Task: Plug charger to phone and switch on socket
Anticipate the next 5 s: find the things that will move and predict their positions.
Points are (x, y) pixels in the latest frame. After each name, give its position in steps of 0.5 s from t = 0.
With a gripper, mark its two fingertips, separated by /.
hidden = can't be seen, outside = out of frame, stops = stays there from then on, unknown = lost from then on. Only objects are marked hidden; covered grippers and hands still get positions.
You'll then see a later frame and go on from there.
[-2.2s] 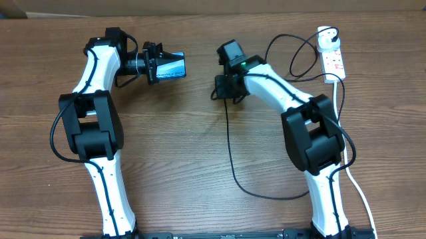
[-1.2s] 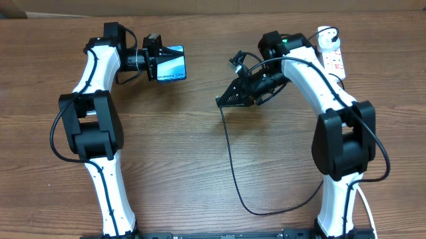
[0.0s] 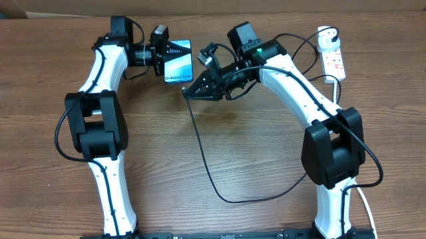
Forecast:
black charger cable plug: (185, 92) (184, 90) (183, 90) (182, 87) (182, 85) stops
robot's right gripper: (188, 97)/(188, 97) (187, 95)/(187, 95) (187, 95)/(187, 95) (185, 91)/(185, 91) (185, 91)/(185, 91) (185, 89)/(185, 89) stops

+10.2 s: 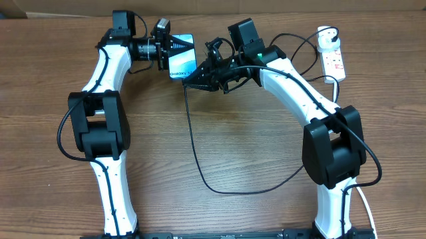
blue-screen Galaxy phone: (182, 56) (182, 57) (181, 57) (180, 69) (180, 88) (181, 99) (179, 99) stops
black charger cable plug: (184, 82) (183, 83) (182, 85) (180, 96) (178, 114) (177, 123) (175, 123) stops
robot's left gripper: (194, 48)/(194, 48) (194, 48)/(194, 48) (192, 47)/(192, 47) (193, 62)/(193, 62) (187, 87)/(187, 87) (187, 92)/(187, 92) stops
robot's right gripper: (187, 83)/(187, 83) (186, 81)/(189, 85) (203, 69)/(210, 77) (229, 80)/(240, 89) (236, 88)/(251, 95) (236, 91)/(253, 98) stops

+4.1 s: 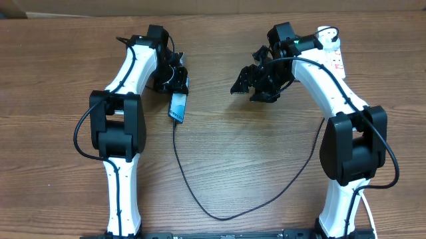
robot's left gripper: (185, 92)/(185, 92) (185, 92)/(185, 92) (183, 94)/(184, 94) (182, 94)/(183, 94) (180, 96)/(184, 95) (178, 97)/(183, 96) (175, 98)/(183, 97) (172, 98)/(182, 98) (170, 98)/(182, 98) (169, 98)/(183, 97) (162, 80)/(178, 79)

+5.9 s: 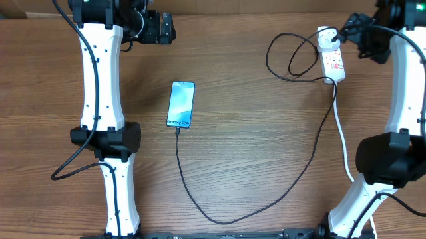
robot's right gripper: (343, 38)/(369, 52) (352, 39)/(378, 51) (351, 41)/(374, 53) (346, 47)/(368, 59) (342, 52)/(363, 64) (342, 56)/(363, 68) (345, 56)/(366, 68) (341, 51)/(363, 63) (341, 51)/(362, 63) (340, 53)/(361, 65) (336, 56)/(358, 68)

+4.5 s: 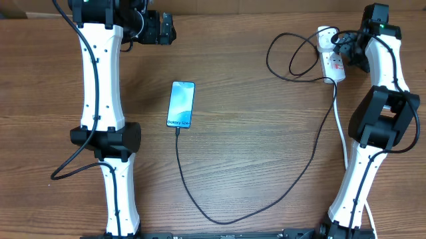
robot's right gripper: (340, 53)/(361, 65) (336, 56)/(358, 68) (322, 60)/(345, 69) (332, 49)/(354, 59) (367, 35)/(380, 41) (409, 61)/(422, 68) (411, 113)/outside (412, 136)/outside (367, 56)/(420, 59) (326, 101)/(367, 98) (312, 126)/(348, 125)

